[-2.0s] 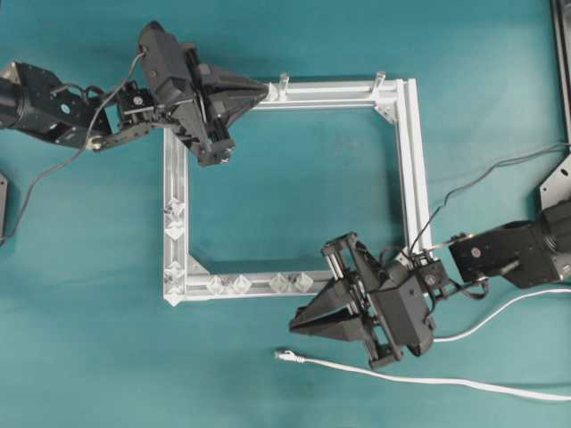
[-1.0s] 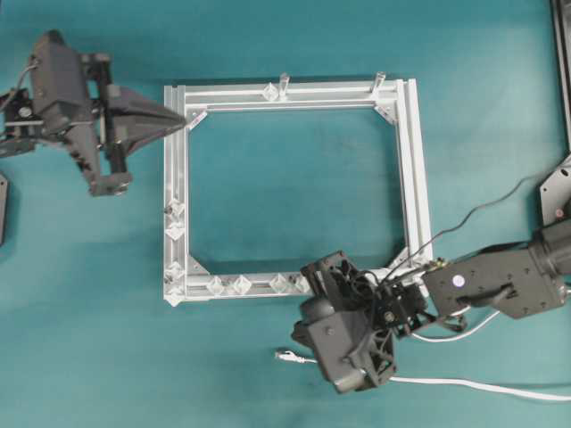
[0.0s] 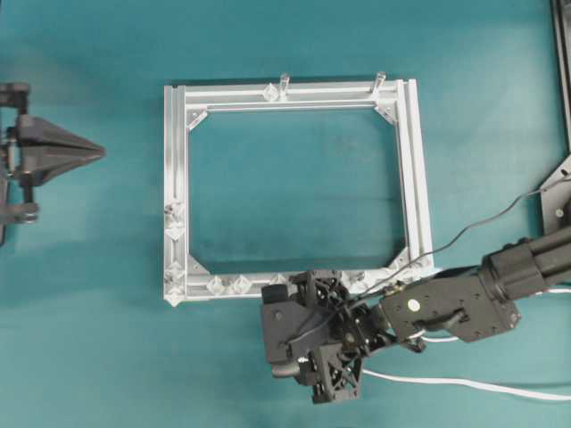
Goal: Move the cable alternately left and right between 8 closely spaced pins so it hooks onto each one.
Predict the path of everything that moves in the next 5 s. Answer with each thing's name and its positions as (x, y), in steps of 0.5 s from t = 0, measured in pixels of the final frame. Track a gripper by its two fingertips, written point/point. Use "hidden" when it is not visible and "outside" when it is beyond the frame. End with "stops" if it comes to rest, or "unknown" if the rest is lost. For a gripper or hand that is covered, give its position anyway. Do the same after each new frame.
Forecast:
white cable: (467, 358) (467, 358) (467, 358) (470, 359) (472, 360) (477, 360) (481, 360) (482, 359) (480, 357) (474, 349) (471, 346)
left gripper: (104, 150)/(104, 153) (69, 154)/(69, 158) (62, 154)/(62, 158) (62, 156)/(62, 160) stops
right gripper: (310, 336)/(314, 350) (313, 340)/(318, 360) (317, 348)/(319, 357) (324, 346)/(324, 352) (331, 342)/(331, 348) (354, 322)/(352, 327) (396, 312)/(393, 315) (412, 307)/(408, 310) (419, 300)/(415, 302) (417, 282)/(413, 284) (417, 276)/(412, 277)

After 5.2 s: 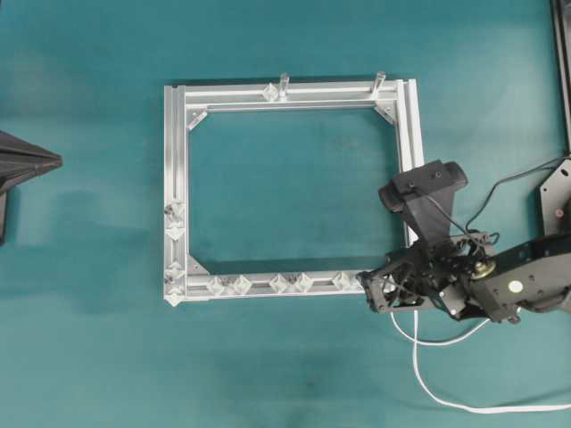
white cable: (471, 346) (464, 339) (456, 338) (448, 337) (445, 337) (446, 336) (448, 335) (448, 337) (448, 337) (446, 335) (445, 329)
right gripper: (417, 276)/(412, 277) (410, 252)/(406, 254) (388, 234)/(384, 236) (367, 217)/(362, 219) (351, 228)/(346, 230) (350, 250)/(345, 251) (349, 271)/(344, 273) (350, 278)/(345, 280) (350, 278)/(345, 280) (344, 280)/(340, 282) (336, 311)/(332, 313)

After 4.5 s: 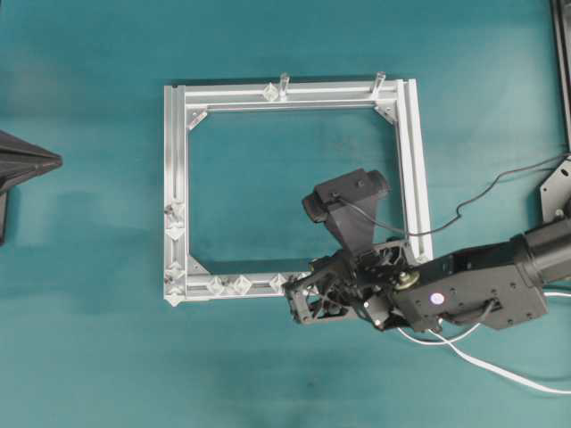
white cable: (446, 335) (445, 329) (444, 323) (441, 318) (437, 315) (435, 314) (435, 314) (435, 314) (435, 314) (435, 313) (431, 309)
right gripper: (344, 280)/(340, 282) (336, 312)/(332, 313) (327, 339)/(323, 341) (308, 355)/(304, 357) (266, 339)/(262, 340) (265, 316)/(261, 317) (261, 295)/(257, 296) (262, 290)/(257, 291) (262, 289)/(258, 290) (261, 283)/(257, 284) (256, 257)/(252, 258)

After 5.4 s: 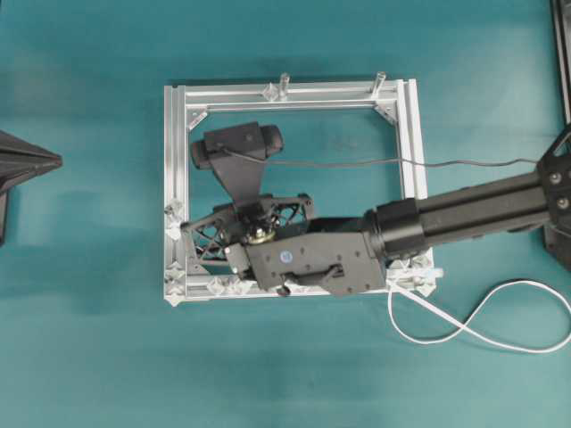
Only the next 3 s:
right gripper: (252, 230)/(247, 232) (239, 221)/(234, 223) (219, 234)/(214, 236) (214, 261)/(210, 263) (219, 289)/(214, 291) (219, 289)/(214, 291) (218, 302)/(213, 304)

